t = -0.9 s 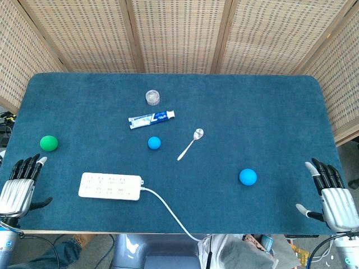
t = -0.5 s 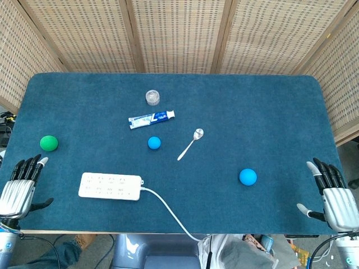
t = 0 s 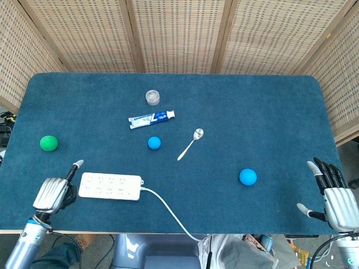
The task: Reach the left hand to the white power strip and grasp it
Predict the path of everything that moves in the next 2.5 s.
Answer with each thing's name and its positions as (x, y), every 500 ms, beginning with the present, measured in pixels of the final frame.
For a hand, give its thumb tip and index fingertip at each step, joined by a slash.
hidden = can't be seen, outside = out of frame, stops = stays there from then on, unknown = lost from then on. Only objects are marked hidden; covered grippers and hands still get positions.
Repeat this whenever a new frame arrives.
left robot hand: (73, 187)/(82, 161) (107, 194)/(119, 179) (118, 200)/(130, 187) (118, 200)/(131, 188) (117, 197)/(129, 186) (102, 192)/(102, 168)

